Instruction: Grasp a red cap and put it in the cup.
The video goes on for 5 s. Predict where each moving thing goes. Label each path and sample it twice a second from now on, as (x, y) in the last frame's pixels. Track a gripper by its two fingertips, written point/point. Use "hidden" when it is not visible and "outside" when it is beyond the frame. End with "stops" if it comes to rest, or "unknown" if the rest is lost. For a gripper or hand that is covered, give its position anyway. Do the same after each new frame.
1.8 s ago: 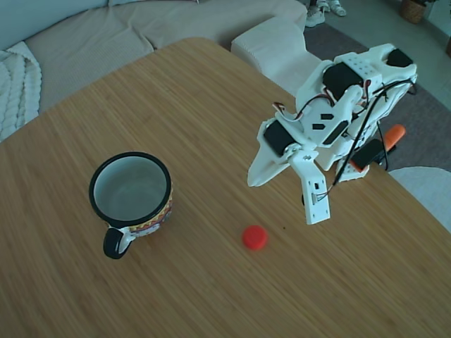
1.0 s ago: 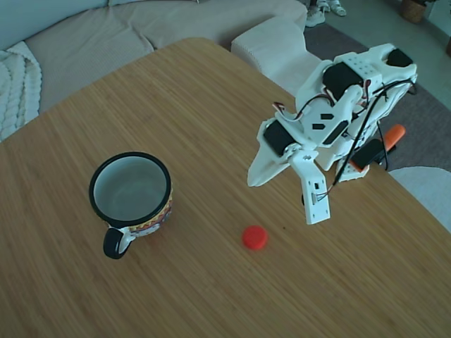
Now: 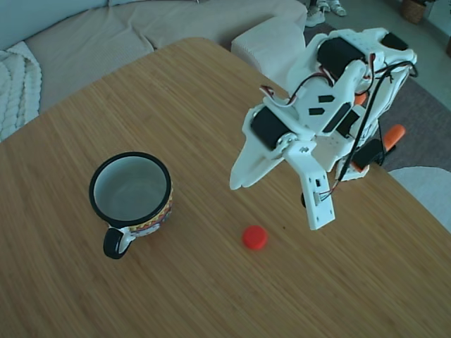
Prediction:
gripper: (239, 189)/(235, 190) (272, 222)/(243, 240) (283, 225)/(249, 259) (284, 227)/(251, 263) (273, 236)/(238, 270) (270, 230)/(235, 260) (273, 228)/(240, 258) (264, 221)/(228, 247) (267, 225)/(232, 253) (270, 229)/(236, 258) (268, 233)/(243, 255)

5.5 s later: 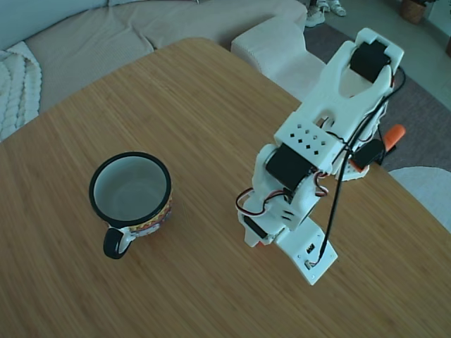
red cap: (258, 234) (244, 223) (214, 168) (192, 116) (173, 136) (152, 165) (144, 179) (142, 188) (140, 188) (138, 179) (136, 182)
gripper: (267, 234)/(256, 244) (252, 227)/(239, 235) (221, 181)/(204, 184) (194, 110)/(177, 105) (178, 143)/(160, 141) (157, 173)/(137, 172) (152, 190)/(134, 191) (146, 190)/(127, 191) (148, 198)/(130, 200) (141, 180)/(123, 180) (141, 177)/(116, 176)

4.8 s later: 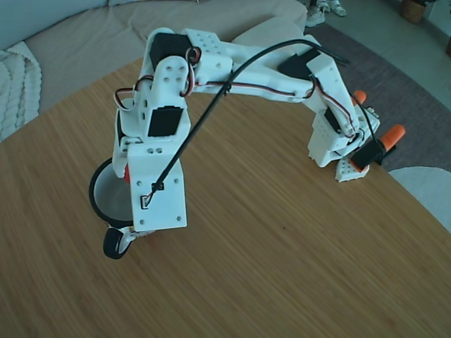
red cap: (137, 173) (135, 203) stops
gripper: (141, 178)/(123, 178) (141, 177)/(91, 174) (156, 168)/(99, 165) (207, 149)/(149, 145) (242, 145)/(193, 140) (261, 171)/(220, 175) (258, 189)/(222, 192) (255, 196)/(233, 197) (256, 196)/(255, 196) stops

